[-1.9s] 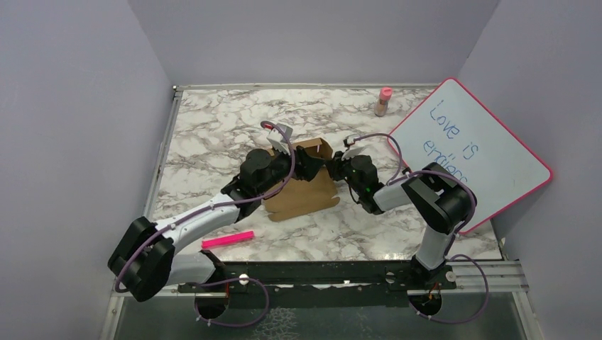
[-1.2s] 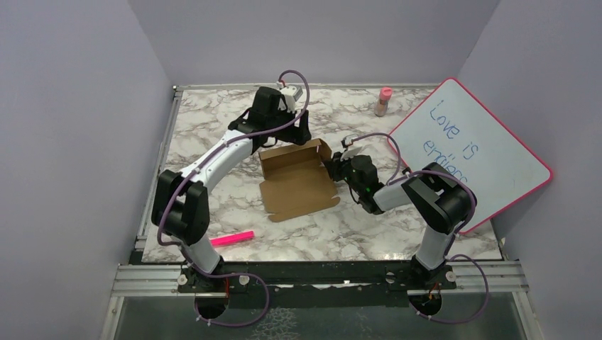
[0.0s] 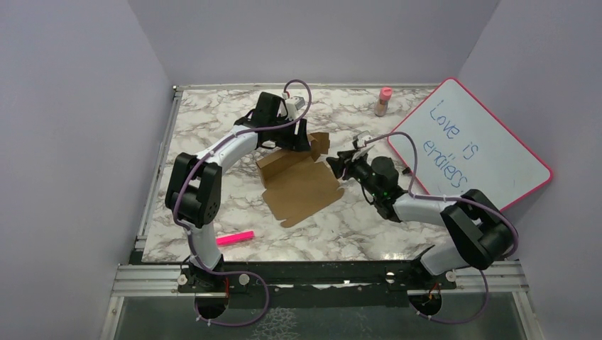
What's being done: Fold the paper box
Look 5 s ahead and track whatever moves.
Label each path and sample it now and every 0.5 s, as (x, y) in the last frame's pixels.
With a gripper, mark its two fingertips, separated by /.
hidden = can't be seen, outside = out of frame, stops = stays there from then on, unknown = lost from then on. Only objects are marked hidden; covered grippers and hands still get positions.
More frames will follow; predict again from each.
brown cardboard box: (299, 179) (299, 179) (299, 179) (297, 183) (300, 184) (298, 184) (296, 179) (281, 173) (275, 173) (274, 173) (289, 181)
robot's left gripper: (298, 145)/(310, 149) (298, 145)/(310, 148) (295, 144)/(307, 147) (298, 146)/(306, 147) (297, 145)/(305, 147) (295, 142)/(304, 145) (287, 135)/(301, 141) (273, 137)/(291, 155) (256, 130)/(269, 147) (267, 137)/(269, 140) (275, 146)/(275, 146)
robot's right gripper: (328, 157)/(338, 152) (330, 142)/(339, 133) (321, 145)/(324, 139) (324, 147)/(324, 147) (320, 147)/(320, 147) stops

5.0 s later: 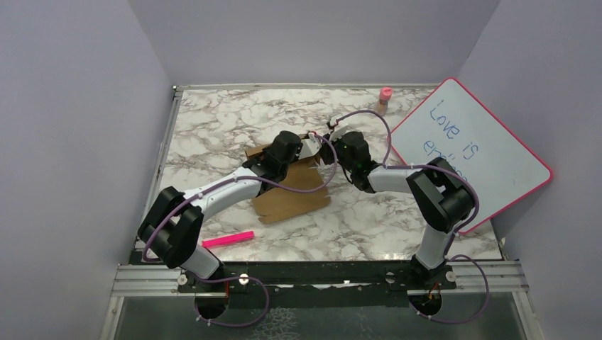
brown cardboard box: (289, 181) (300, 187) (301, 189) (301, 191) (300, 193) (298, 194) (299, 197) (297, 200) (297, 204) (300, 206) (308, 209)
robot's left gripper: (275, 146)/(275, 146) (284, 162)/(285, 163) (288, 166)/(292, 170) (295, 155)/(314, 170) (293, 145)/(314, 157) (297, 156)/(311, 163) (297, 155)/(307, 158) (294, 159)/(306, 163) (292, 164)/(303, 167) (291, 165)/(302, 168) (286, 160)/(304, 164)
robot's right gripper: (315, 147)/(316, 146) (318, 149)/(318, 149) (321, 156)/(323, 155) (322, 157)/(323, 157) (320, 159)/(322, 159) (319, 161)/(320, 161) (319, 163)/(319, 162) (316, 168)/(317, 168) (312, 173)/(313, 173) stops

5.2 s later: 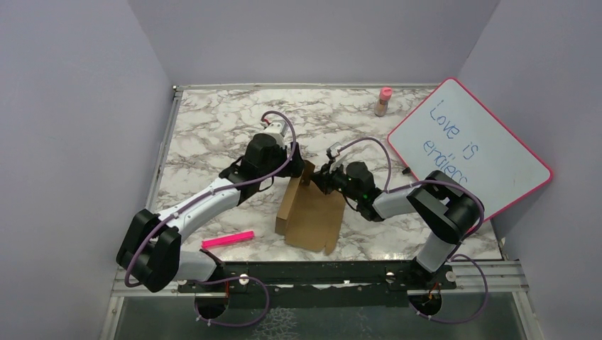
robot's right gripper: (309, 176)/(310, 175) (309, 176)/(310, 175) (308, 177)/(309, 176) (309, 177)/(310, 176) (309, 177)/(310, 177) (308, 178)/(309, 177) (307, 179)/(308, 179) (307, 179)/(310, 177) (313, 162)/(318, 158) (302, 179)/(306, 171) (297, 180)/(301, 171)

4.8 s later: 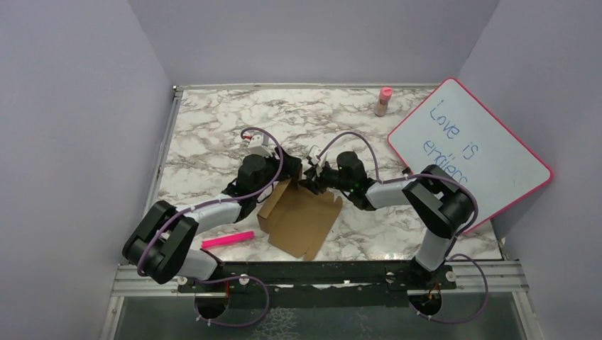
brown cardboard box: (299, 213) (311, 209) (311, 208) (312, 207) (313, 207) (313, 209) (312, 210) (296, 212) (293, 208) (295, 207) (299, 207)
robot's left gripper: (287, 161)/(300, 159) (288, 162)/(302, 161) (289, 161)/(299, 160) (291, 161)/(300, 161) (294, 161)/(302, 161) (298, 163)/(305, 163) (300, 163)/(307, 164) (303, 162)/(312, 164) (307, 161)/(316, 161) stops
robot's right gripper: (298, 182)/(303, 173) (294, 177)/(298, 170) (292, 176)/(295, 170) (300, 171)/(303, 164) (305, 162)/(307, 153) (303, 174)/(304, 164) (303, 173)/(303, 169) (302, 175)/(303, 171) (302, 175)/(304, 169) (305, 172)/(308, 167) (305, 169)/(310, 164)

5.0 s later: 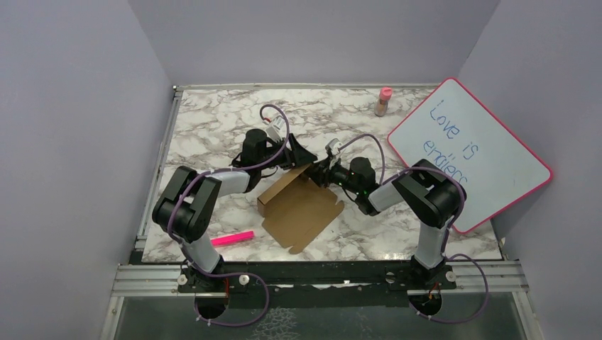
brown cardboard box: (299, 207) (319, 206) (322, 205) (307, 206) (303, 206) (304, 202) (307, 197) (310, 192) stops
robot's left gripper: (308, 160)/(317, 158) (305, 161)/(313, 158) (306, 161)/(313, 158) (306, 160)/(314, 157) (306, 159)/(314, 156) (304, 159)/(313, 157) (297, 159)/(310, 159) (286, 151)/(303, 153) (295, 154)/(314, 164) (297, 158)/(312, 171) (294, 156)/(298, 159)
robot's right gripper: (305, 169)/(310, 164) (308, 165)/(310, 163) (306, 164)/(308, 161) (306, 162)/(307, 161) (306, 161)/(307, 160) (317, 153)/(318, 153) (317, 153)/(323, 150) (320, 160)/(334, 155) (337, 160)/(359, 157) (348, 157)/(373, 158) (351, 156)/(375, 158)

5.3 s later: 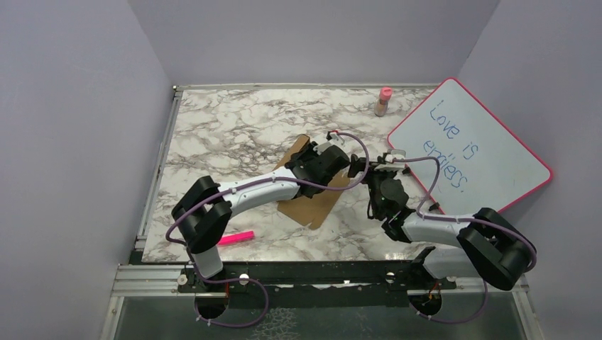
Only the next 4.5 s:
brown cardboard box: (307, 182) (307, 182) (307, 181) (307, 180) (303, 178) (293, 176) (284, 173) (299, 173) (308, 173) (314, 173)
robot's left gripper: (292, 155)/(293, 156) (266, 149)/(268, 149) (290, 152)/(304, 157) (282, 151)/(292, 158) (282, 153)/(285, 154) (260, 156)/(263, 157) (260, 176)/(265, 175) (277, 180)/(284, 176) (269, 175)/(285, 166) (238, 143)/(263, 137)
robot's right gripper: (354, 153)/(378, 155) (354, 147)/(378, 148) (354, 151)/(378, 152) (354, 152)/(378, 153) (354, 152)/(378, 153) (353, 145)/(377, 144) (331, 132)/(356, 126) (314, 140)/(336, 130) (314, 149)/(330, 140) (318, 148)/(322, 146)

